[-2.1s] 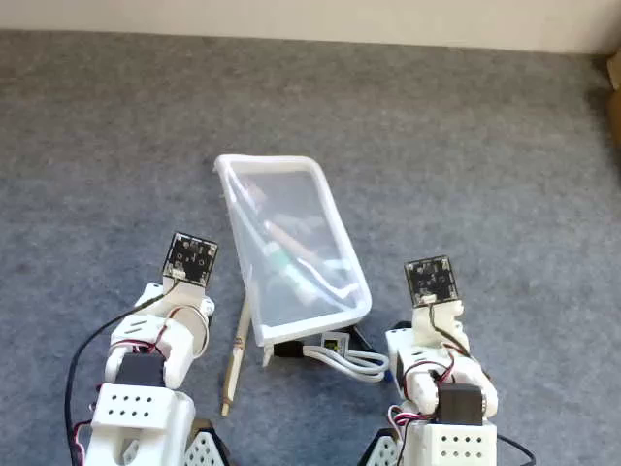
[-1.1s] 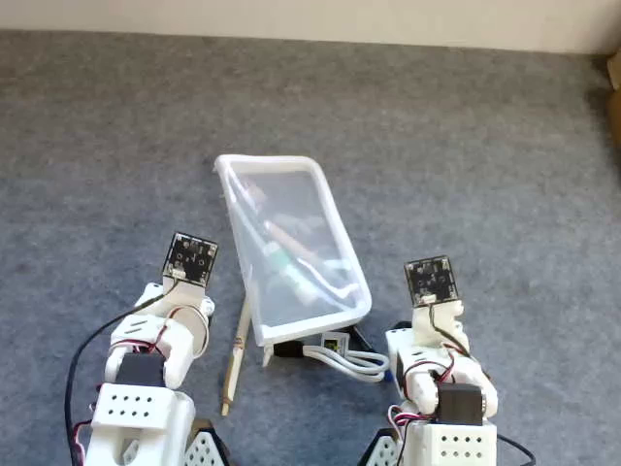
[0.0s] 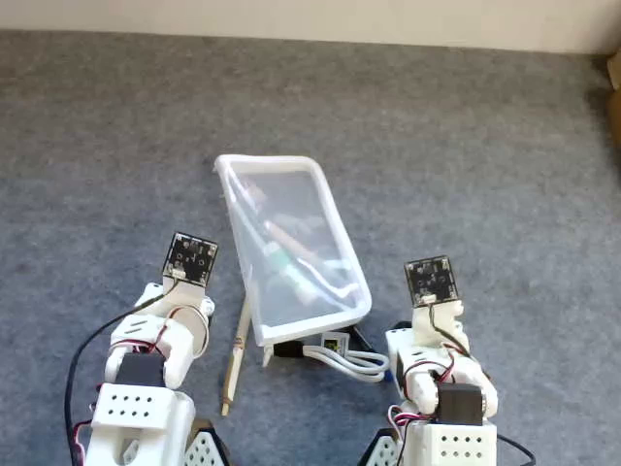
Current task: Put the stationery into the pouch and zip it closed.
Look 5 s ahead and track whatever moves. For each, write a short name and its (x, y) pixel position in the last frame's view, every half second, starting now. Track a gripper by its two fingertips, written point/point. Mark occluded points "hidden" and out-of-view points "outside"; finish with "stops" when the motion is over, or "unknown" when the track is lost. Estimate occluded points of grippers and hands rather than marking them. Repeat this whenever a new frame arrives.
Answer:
white mesh zipper pouch: (289, 249) (289, 249) (289, 249) (289, 249) (289, 249) (289, 249) (289, 249) (289, 244) (289, 235) (287, 210) (288, 209)
left gripper: (181, 316)/(189, 317) (181, 316)/(189, 317) (181, 316)/(189, 317) (164, 319)/(172, 320) (165, 322)/(173, 324) (159, 324)/(166, 325) (152, 325)/(160, 326) stops
right gripper: (404, 324)/(411, 322) (404, 324)/(411, 322) (404, 324)/(411, 322) (401, 313)/(408, 310) (401, 313)/(408, 309) (376, 312)/(389, 304) (350, 311)/(369, 299) (322, 331)/(347, 311) (299, 344)/(330, 317) (298, 330)/(330, 304) (295, 339)/(325, 311)

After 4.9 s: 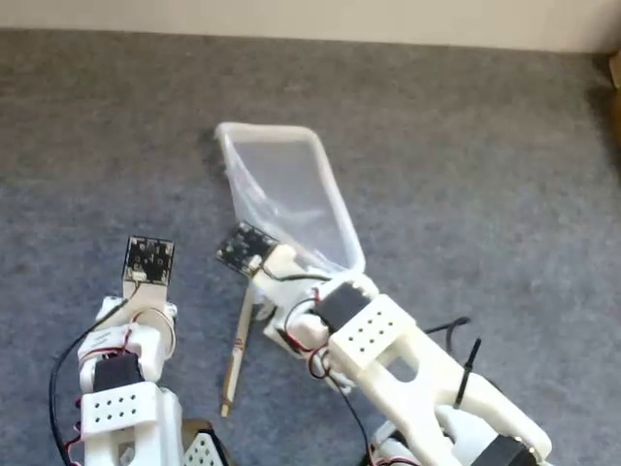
white mesh zipper pouch: (288, 209) (288, 211) (288, 209) (287, 202) (289, 204) (290, 208) (290, 208) (290, 210) (288, 207) (278, 200) (273, 201)
left gripper: (152, 325)/(160, 326) (152, 325)/(160, 326) (152, 323)/(160, 324) (150, 310)/(164, 310) (146, 280)/(183, 274) (160, 263)/(238, 263) (180, 259)/(249, 265) (202, 263)/(272, 276) (205, 261)/(272, 273) (201, 256)/(236, 260) (202, 257)/(215, 260)
right gripper: (295, 339)/(325, 310) (298, 338)/(321, 317) (300, 330)/(311, 321) (292, 323)/(302, 314) (285, 315)/(294, 307) (282, 312)/(291, 304) (282, 312)/(291, 304) (284, 315)/(293, 307) (284, 315)/(293, 307) (282, 311)/(291, 303) (294, 302)/(303, 294)

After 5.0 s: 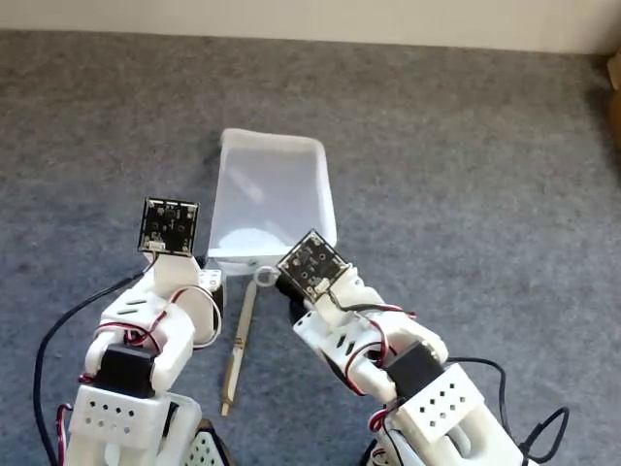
white mesh zipper pouch: (273, 201) (277, 197) (285, 196) (281, 199) (278, 198) (277, 208) (268, 207) (253, 205) (243, 206) (240, 206) (226, 209)
left gripper: (202, 257)/(215, 260) (199, 255)/(217, 258) (192, 251)/(238, 254) (192, 246)/(240, 251) (211, 257)/(221, 259) (209, 259)/(216, 261) (199, 257)/(207, 259) (183, 254)/(191, 256) (175, 252)/(182, 253) (173, 252)/(181, 253) (160, 249)/(167, 249)
right gripper: (294, 302)/(303, 294) (296, 301)/(305, 293) (293, 287)/(302, 280) (283, 292)/(292, 284) (286, 298)/(295, 290) (289, 296)/(298, 288) (301, 289)/(310, 282) (319, 279)/(329, 273) (343, 267)/(354, 262) (348, 265)/(361, 259) (356, 262)/(387, 250)

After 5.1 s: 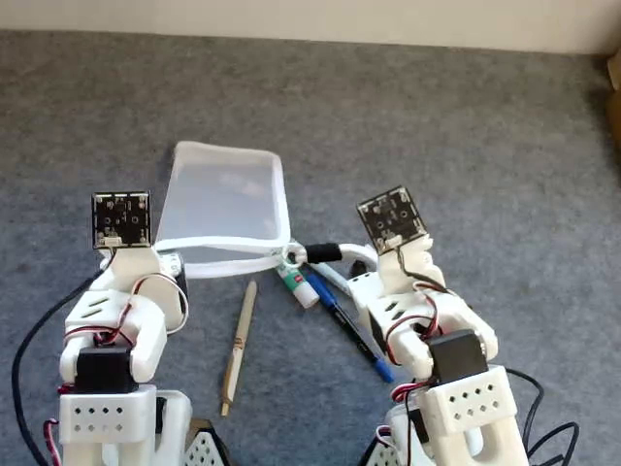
white mesh zipper pouch: (223, 210) (208, 210) (192, 210) (176, 210) (162, 214) (153, 231) (144, 237) (137, 231) (136, 230) (134, 228) (132, 225)
left gripper: (156, 248)/(164, 248) (133, 239)/(141, 238) (113, 237)/(121, 236) (92, 235)/(100, 234) (76, 232)/(85, 230) (76, 228)/(84, 226) (67, 239)/(75, 236) (59, 241)/(67, 237) stops
right gripper: (358, 261)/(393, 248) (358, 261)/(396, 247) (358, 261)/(396, 247) (358, 261)/(396, 247) (356, 261)/(394, 246) (341, 265)/(378, 250) (313, 266)/(347, 248) (285, 243)/(316, 223) (264, 238)/(293, 215) (262, 241)/(290, 217) (264, 247)/(292, 224)

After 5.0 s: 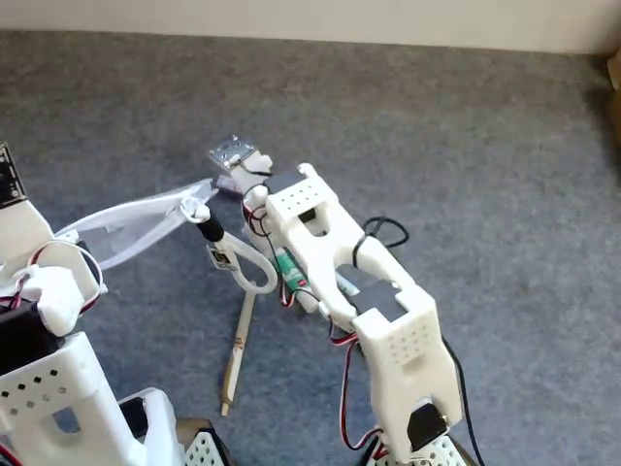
white mesh zipper pouch: (132, 225) (132, 225) (131, 222) (129, 225) (130, 231) (131, 234) (132, 241) stops
pastel pink and blue pen: (314, 261) (315, 262) (317, 269) (329, 255) (338, 241) (337, 262) (344, 264) (362, 277) (353, 267) (336, 251) (264, 254)
right gripper: (264, 247)/(292, 224) (276, 243)/(292, 229) (282, 242)/(292, 233) (297, 219)/(308, 212) (308, 196)/(319, 189) (304, 191)/(318, 184) (306, 195)/(323, 186) (326, 211)/(350, 201) (321, 209)/(345, 199) (309, 203)/(333, 193) (241, 220)/(267, 203)

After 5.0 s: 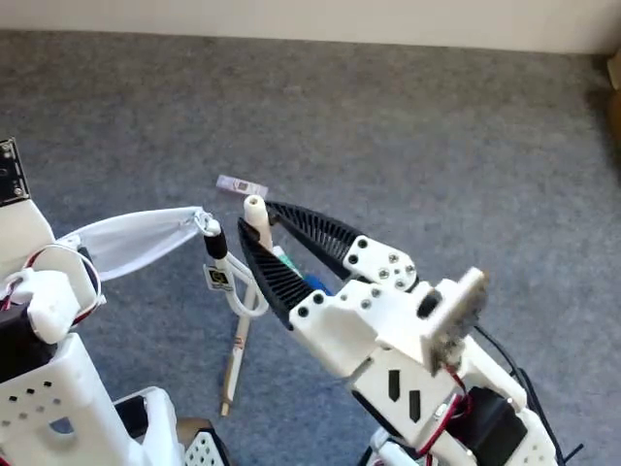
pastel pink and blue pen: (264, 254) (223, 263) (176, 246) (156, 230) (145, 226) (143, 234) (141, 243) stops
right gripper: (241, 220)/(267, 203) (201, 245)/(225, 224) (166, 235)/(181, 212) (142, 215)/(162, 195) (133, 204)/(156, 182) (142, 208)/(165, 180) (151, 212)/(174, 178) (199, 216)/(224, 186) (268, 217)/(295, 196) (302, 259)/(335, 240) (312, 296)/(345, 276)

